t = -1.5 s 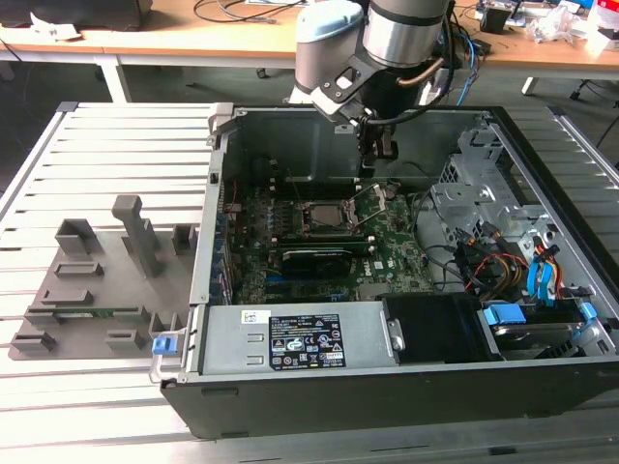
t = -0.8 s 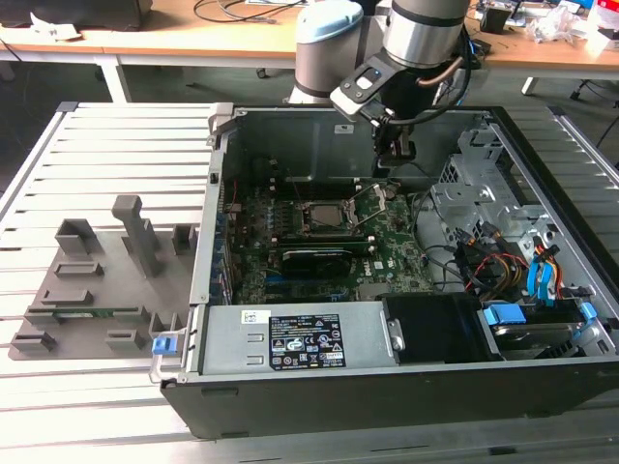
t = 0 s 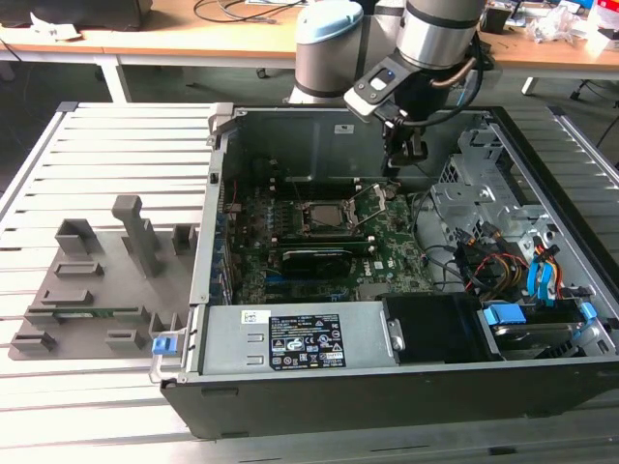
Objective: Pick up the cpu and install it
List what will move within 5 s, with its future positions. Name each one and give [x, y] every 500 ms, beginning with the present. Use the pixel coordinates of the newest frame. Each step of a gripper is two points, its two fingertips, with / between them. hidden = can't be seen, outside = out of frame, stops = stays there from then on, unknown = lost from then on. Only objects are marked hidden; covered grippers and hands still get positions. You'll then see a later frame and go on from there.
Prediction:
metal CPU socket retention bracket: [367, 205] [367, 205] [367, 205] [367, 205] [366, 204] [365, 204] [361, 202] [357, 201] [353, 200] [349, 200] [345, 200]
gripper: [389, 175]/[389, 175] [396, 179]/[395, 179] [396, 187]/[396, 187] [394, 194]/[394, 194] [393, 197]/[393, 197] [387, 197]/[387, 197] [379, 198]/[379, 197] [371, 198]/[371, 198] [366, 198]/[366, 198] [359, 198]/[359, 198] [351, 198]/[351, 198]

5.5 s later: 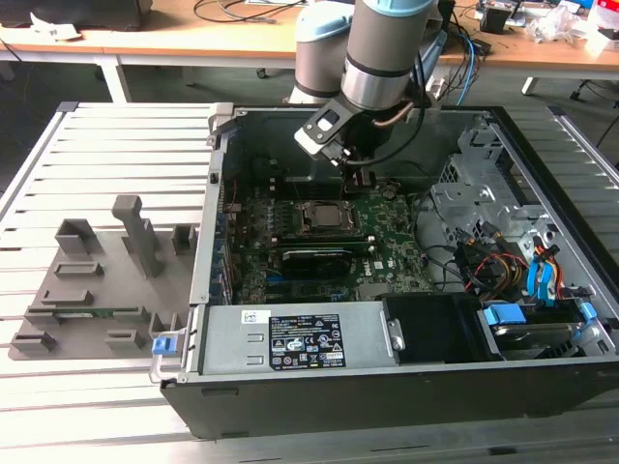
metal CPU socket retention bracket: [341, 201] [337, 204] [332, 207] [329, 211] [328, 214] stops
gripper: [346, 200]/[346, 200] [336, 204]/[336, 204] [327, 206]/[327, 206] [322, 209]/[322, 208] [319, 210]/[319, 210] [315, 216]/[315, 216] [314, 217]/[314, 217] [320, 217]/[320, 216] [327, 213]/[326, 213] [328, 205]/[328, 205] [329, 201]/[329, 201]

